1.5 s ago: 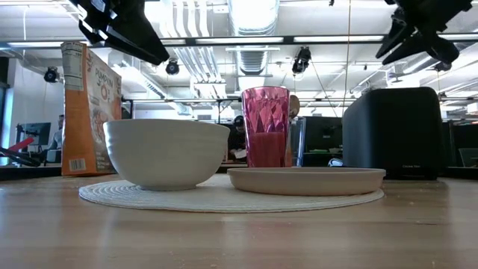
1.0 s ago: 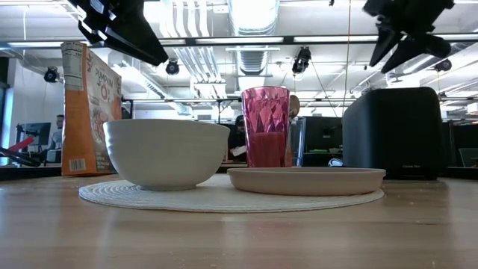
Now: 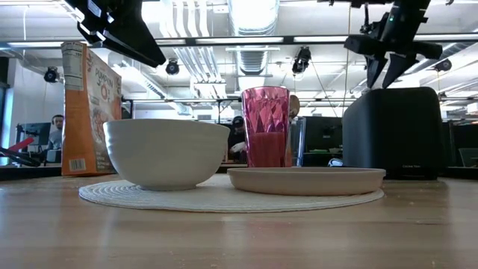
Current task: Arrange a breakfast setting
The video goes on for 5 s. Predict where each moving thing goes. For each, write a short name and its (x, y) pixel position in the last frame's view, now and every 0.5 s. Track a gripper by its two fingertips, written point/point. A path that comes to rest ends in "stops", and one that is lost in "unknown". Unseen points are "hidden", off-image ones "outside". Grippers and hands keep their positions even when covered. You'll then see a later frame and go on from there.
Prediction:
bagel half: hidden hidden hidden hidden (372, 78) (360, 70) (343, 67) (332, 76) (318, 95) (312, 113) (318, 125)
robot's right gripper: (367, 83)/(379, 84) (366, 93)/(376, 93) (365, 93)/(370, 93) (372, 90)/(376, 90) (373, 73)/(377, 73) (361, 40)/(365, 42) (337, 43)/(340, 47) (337, 44)/(339, 48) (323, 63)/(325, 68) (312, 71)/(315, 76) (319, 86)/(321, 90)

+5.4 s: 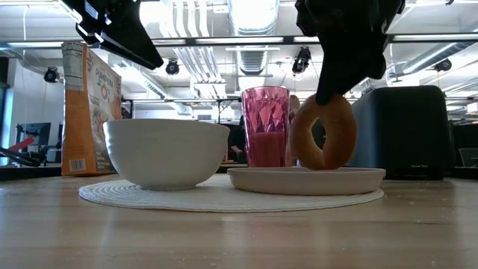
bagel half: (323, 132) (326, 151) (329, 170) (329, 175) stops
robot's left gripper: (156, 66)/(161, 64) (156, 66)/(161, 64) (156, 67)/(161, 65) (153, 70)/(158, 67) (156, 35)/(155, 27) (154, 31)/(152, 22) (146, 26)/(141, 16) (135, 29)/(128, 20) stops
robot's right gripper: (322, 94)/(324, 98) (328, 104)/(330, 107) (326, 102)/(331, 108) (311, 63)/(317, 77) (336, 41)/(343, 58) (415, 62)/(421, 74) outside outside outside outside outside

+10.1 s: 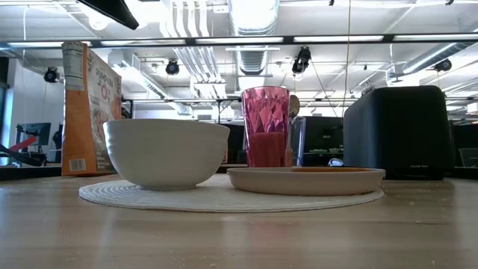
robot's left gripper: (138, 27)/(131, 21) (138, 27)/(131, 21) (138, 27)/(131, 20) (139, 25)/(132, 17) outside outside outside outside outside outside outside

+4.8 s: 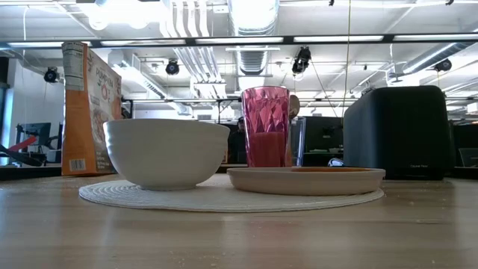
brown muffin: hidden hidden hidden hidden hidden (196, 45) (194, 93) (189, 114) (189, 118) (186, 123) (181, 130)
robot's left gripper: outside outside outside outside outside (198, 38)/(197, 37) (187, 100)/(190, 99) (181, 125)/(185, 124) (180, 127)/(185, 126) (172, 140)/(177, 137) (172, 141)/(176, 138)

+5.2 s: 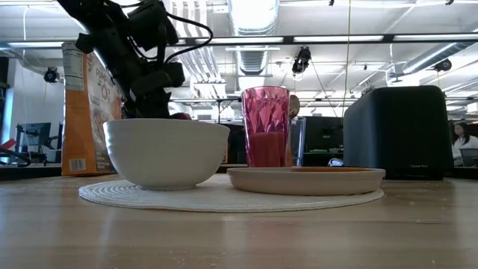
brown muffin: (179, 133) hidden hidden hidden (222, 162) stops
robot's left gripper: (169, 143)/(174, 141) (169, 149)/(173, 148) (175, 160)/(180, 160) (174, 161)/(181, 160) (172, 136)/(180, 132) (167, 89)/(171, 75) (172, 66)/(172, 44) (172, 63)/(169, 41) (177, 56)/(171, 40) (177, 36)/(182, 29) (167, 43)/(175, 42)
robot's right gripper: outside outside outside outside outside outside outside outside outside/(282, 15) (297, 57)/(304, 62) (300, 93)/(301, 88)

